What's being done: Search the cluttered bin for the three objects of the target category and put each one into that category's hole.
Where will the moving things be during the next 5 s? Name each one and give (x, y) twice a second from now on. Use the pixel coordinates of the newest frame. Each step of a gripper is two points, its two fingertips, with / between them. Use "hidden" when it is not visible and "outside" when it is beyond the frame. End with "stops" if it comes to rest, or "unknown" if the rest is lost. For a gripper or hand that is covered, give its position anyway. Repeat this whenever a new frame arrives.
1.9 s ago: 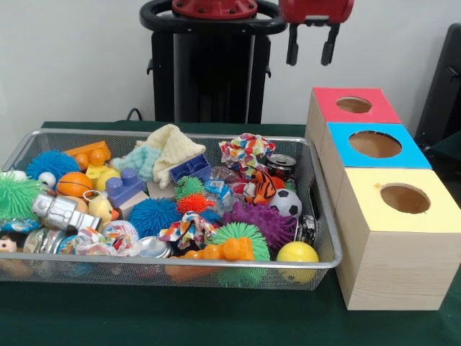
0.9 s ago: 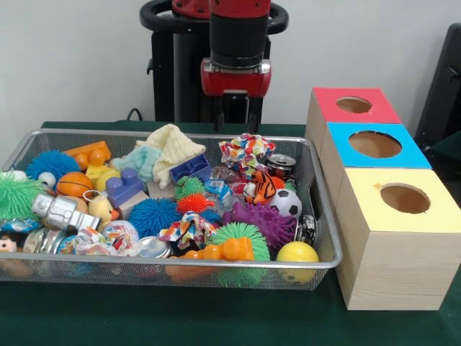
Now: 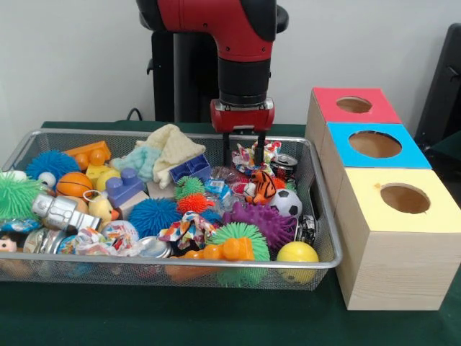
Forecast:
gripper: (252, 163)/(229, 165) (252, 166)/(229, 167) (248, 164)/(225, 165) (259, 157)/(235, 158) (267, 155)/(242, 156) (265, 158)/(239, 159) (257, 152)/(230, 151) (242, 159)/(214, 157) (225, 172)/(198, 169) (214, 180)/(189, 176) (223, 182)/(197, 178)

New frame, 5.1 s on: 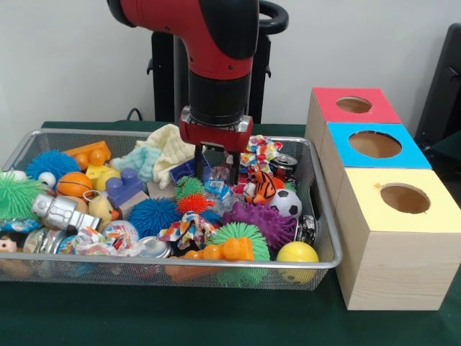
dark blue building block: (191, 170) (191, 170) (190, 172) (190, 172) (190, 174) (189, 177) stops
orange toy tiger: (260, 189) (260, 189) (259, 189) (259, 189) (257, 190) (255, 190) (255, 190) (254, 189) (253, 189) (248, 188) (246, 189)
small red spiky ball: (194, 205) (194, 205) (194, 205) (194, 205) (192, 208) (190, 212) (189, 212) (188, 213) (189, 213) (185, 209) (185, 205)
small green spiky ball: (189, 189) (189, 189) (189, 190) (189, 190) (189, 191) (186, 196) (185, 196) (184, 197) (185, 197) (179, 194) (175, 192)
gripper: (224, 182)/(199, 178) (230, 190)/(205, 185) (229, 195)/(205, 191) (229, 195)/(205, 190) (227, 201)/(203, 196) (225, 207)/(200, 202) (224, 207)/(199, 202) (223, 207)/(198, 202) (223, 207)/(198, 202) (198, 206)/(198, 206) (193, 208)/(193, 208)

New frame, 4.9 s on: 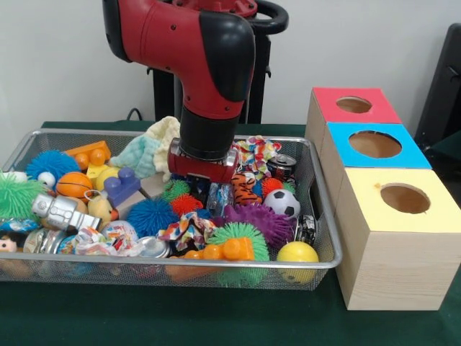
dark blue building block: (187, 180) (187, 178) (191, 177) (194, 175) (194, 175) (193, 176) (192, 178) (199, 174) (195, 176) stops
small red spiky ball: (186, 205) (184, 204) (177, 200) (178, 200) (181, 200) stops
small green spiky ball: (176, 192) (175, 191) (163, 190) (163, 190) (166, 191) stops
gripper: (193, 207)/(193, 207) (191, 204)/(191, 204) (199, 199)/(175, 195) (201, 197)/(176, 193) (208, 184)/(184, 181) (215, 171)/(189, 167) (227, 175)/(201, 171) (240, 186)/(215, 185) (245, 188)/(220, 188) (250, 185)/(224, 184) (245, 186)/(219, 184)

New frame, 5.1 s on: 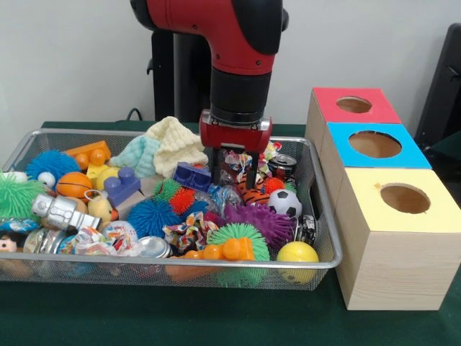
gripper: (243, 187)/(217, 184) (233, 190)/(208, 186) (237, 193)/(213, 189) (240, 194)/(215, 190) (241, 196)/(217, 192) (238, 204)/(214, 199) (232, 212)/(207, 207) (232, 212)/(207, 207) (230, 214)/(206, 209) (225, 217)/(205, 213) (215, 220)/(206, 218)

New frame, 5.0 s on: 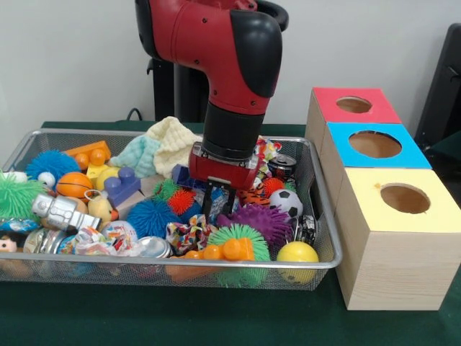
crushed clear plastic bottle: (220, 204) (219, 204) (221, 200) (225, 183) (231, 167) (251, 149) (300, 123) (338, 107) (345, 114) (361, 119) (365, 120)
gripper: (215, 220)/(206, 218) (213, 221)/(204, 219) (215, 214)/(206, 212) (215, 188)/(206, 186) (217, 172)/(208, 171) (242, 152)/(233, 151) (294, 124)/(284, 123) (333, 109)/(323, 109) (343, 117)/(333, 117) (355, 128)/(346, 128) (362, 129)/(355, 129)

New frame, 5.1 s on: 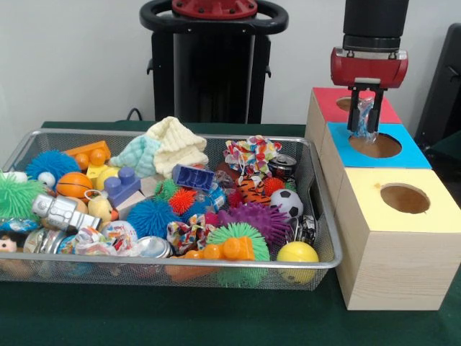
crushed clear plastic bottle: (366, 120) (366, 121) (373, 121) (376, 127) (373, 138) (371, 146) hidden hidden hidden hidden hidden
gripper: (361, 130)/(355, 130) (362, 131)/(355, 130) (370, 130)/(363, 130) (373, 138)/(366, 137) (365, 145)/(359, 144) (376, 147)/(348, 143) (376, 146)/(348, 142) (333, 145)/(303, 141) (269, 150)/(240, 145) (239, 162)/(210, 157) (216, 160)/(188, 156)

